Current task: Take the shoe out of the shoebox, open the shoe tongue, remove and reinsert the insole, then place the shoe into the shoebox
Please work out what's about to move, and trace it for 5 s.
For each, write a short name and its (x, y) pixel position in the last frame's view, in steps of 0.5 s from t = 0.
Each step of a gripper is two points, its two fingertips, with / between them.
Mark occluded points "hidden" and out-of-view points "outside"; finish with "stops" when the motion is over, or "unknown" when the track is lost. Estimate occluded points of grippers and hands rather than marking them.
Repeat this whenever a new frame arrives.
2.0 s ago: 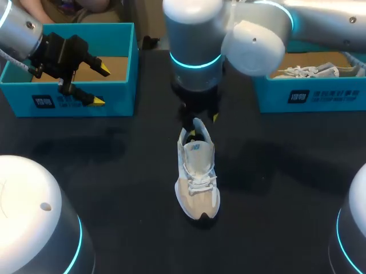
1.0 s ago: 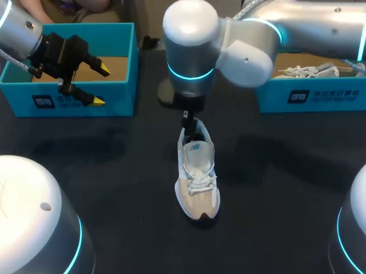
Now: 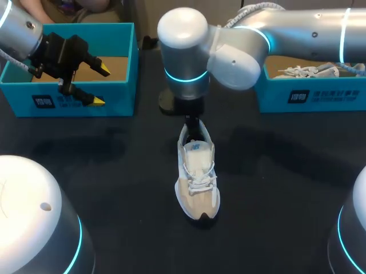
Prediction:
white and beige sneaker: (197, 171) (194, 168) (196, 153) (206, 126) (211, 107) (232, 89) (257, 72) (282, 55) (291, 50) (307, 44) (343, 33)
robot's right gripper: (195, 135)/(195, 120) (195, 129)/(195, 126) (193, 117)/(193, 114) (200, 89)/(200, 86) (210, 63)/(210, 60) (210, 63)/(210, 60) (235, 48)/(235, 44) (276, 21)/(276, 18) (291, 16)/(291, 13) (300, 13)/(299, 10) (336, 2)/outside

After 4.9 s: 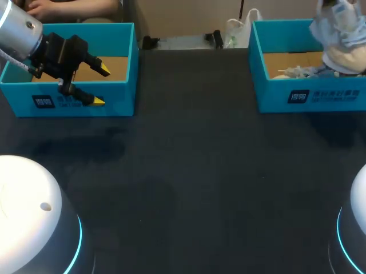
white and beige sneaker: (342, 34) (346, 31) (350, 28) (353, 25) (339, 21) (327, 13) (323, 7) (317, 14) (314, 27) (312, 35) (311, 42)
robot's right gripper: (329, 5)/(328, 2) outside outside outside outside outside outside outside (361, 19)/(364, 18) (357, 29)/(361, 28) (351, 34)/(354, 33)

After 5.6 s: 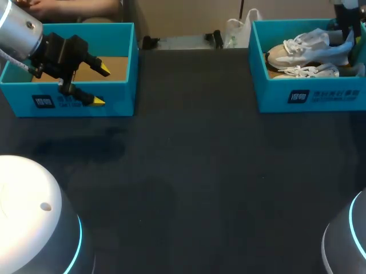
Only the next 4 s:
robot's left gripper: (108, 77)/(103, 103) (108, 77)/(103, 103) (108, 77)/(103, 103) (108, 77)/(103, 103) (108, 77)/(103, 103) (102, 54)/(105, 78) (91, 47)/(106, 65) (85, 50)/(110, 59) (80, 59)/(110, 58)
robot's right gripper: (353, 44)/(356, 44) (349, 50)/(352, 50) (341, 49)/(358, 46) (337, 38)/(363, 32) (334, 26)/(363, 22) (337, 30)/outside (337, 35)/(365, 31) (337, 45)/outside (332, 52)/(364, 49)

